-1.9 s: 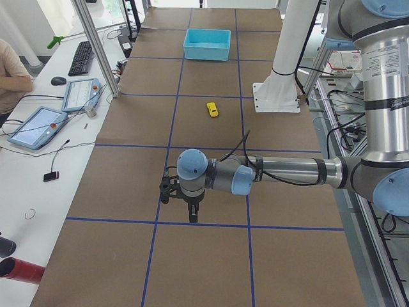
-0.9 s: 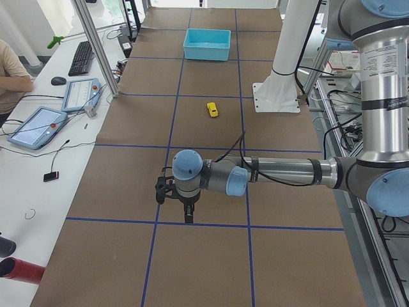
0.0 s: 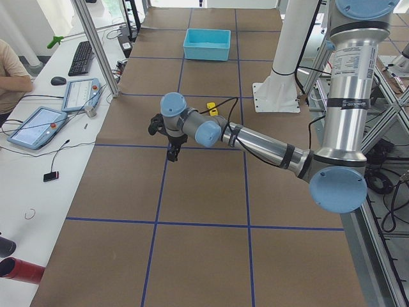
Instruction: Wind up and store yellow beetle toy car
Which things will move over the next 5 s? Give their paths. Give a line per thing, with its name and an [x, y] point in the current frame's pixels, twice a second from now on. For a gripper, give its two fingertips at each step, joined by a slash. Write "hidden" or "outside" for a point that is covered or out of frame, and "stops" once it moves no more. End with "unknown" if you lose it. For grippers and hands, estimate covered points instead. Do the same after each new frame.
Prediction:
robot's left gripper: [176, 160]/[185, 143] [188, 115]/[201, 105] [204, 98]/[218, 91] [202, 97]/[217, 95] [203, 98]/[217, 98] [204, 102]/[218, 100] [206, 103]/[220, 102] [205, 105]/[219, 104] stops

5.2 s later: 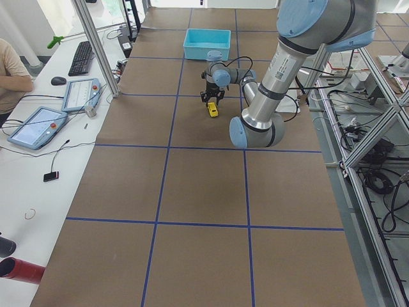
yellow beetle toy car: [213, 109] [214, 108] [210, 110] [206, 112] [208, 125] [207, 132] [206, 137] [206, 140] [205, 143] stops
robot's left gripper: [207, 107]/[217, 105] [209, 105]/[216, 104] [208, 104]/[215, 103] [202, 109]/[210, 108] [203, 120]/[212, 120] [204, 126]/[212, 127] [203, 133]/[211, 134] [202, 136]/[211, 137] [202, 138]/[211, 138] stops

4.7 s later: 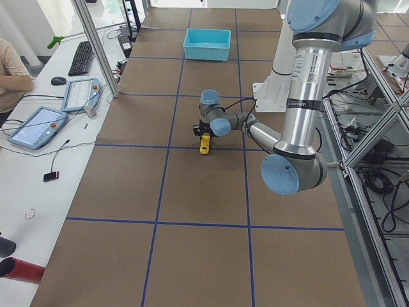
yellow beetle toy car: [205, 144] [205, 146] [205, 147] [204, 149] [204, 151] [204, 154] [204, 157] [204, 159] [204, 161] [204, 162] [205, 154]
robot's left gripper: [201, 139]/[210, 140] [201, 140]/[210, 141] [201, 143]/[210, 143] [201, 144]/[210, 145] [201, 146]/[209, 146] [200, 149]/[209, 149] [200, 151]/[209, 152] [201, 154]/[210, 154] [201, 155]/[210, 156] [201, 157]/[210, 157] [197, 155]/[211, 156]

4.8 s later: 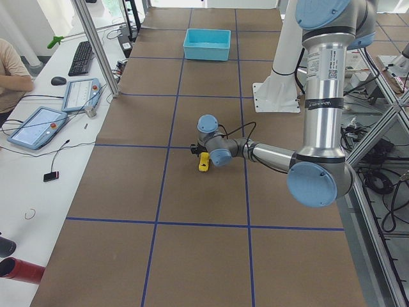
yellow beetle toy car: [204, 162] [208, 139] [212, 116] [215, 100] stops
robot's left gripper: [200, 156]/[210, 157] [192, 156]/[209, 156] [184, 164]/[202, 162] [175, 178]/[191, 169] [176, 191]/[188, 177] [173, 209]/[184, 191] [182, 223]/[188, 201] [190, 227]/[190, 204] [194, 231]/[192, 207] [196, 234]/[193, 210] [197, 236]/[194, 211]
robot's right gripper: [204, 3]/outside [204, 3]/outside [204, 3]/outside [204, 3]/outside [204, 3]/outside [203, 3]/outside [194, 3]/outside [186, 23]/[180, 18] [196, 48]/[184, 44] [206, 61]/[193, 58] [214, 73]/[201, 70]

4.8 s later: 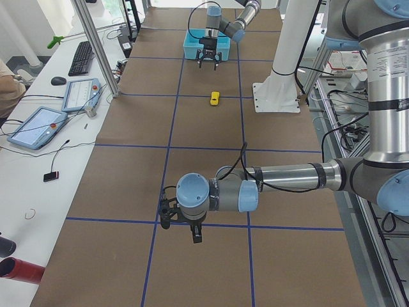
yellow beetle toy car: [215, 98] [215, 98] [215, 98] [215, 98] [215, 98] [215, 98] [215, 98] [215, 98] [213, 97] [207, 88] [199, 70]
robot's right gripper: [213, 70]/[199, 68] [220, 79]/[205, 78] [223, 91]/[209, 89] [222, 93]/[208, 91] [218, 98]/[204, 96] [217, 101]/[203, 99] [218, 101]/[205, 98] [219, 100]/[206, 98] [217, 100]/[208, 98] [211, 95]/[204, 93] [201, 77]/[194, 75]

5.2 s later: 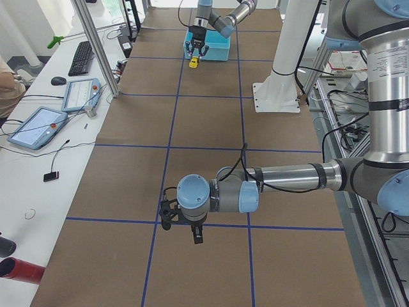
yellow beetle toy car: [194, 61] [199, 41] [203, 25] [202, 34] [208, 44] hidden hidden hidden hidden hidden hidden
robot's right gripper: [197, 63]/[190, 61] [201, 35]/[194, 34] [207, 26]/[201, 25] [206, 36]/[200, 36] [210, 47]/[205, 47] [213, 50]/[208, 50] [216, 50]/[210, 50] [219, 49]/[208, 50] [214, 40]/[202, 39] [206, 23]/[197, 21] [197, 9]/[196, 5]

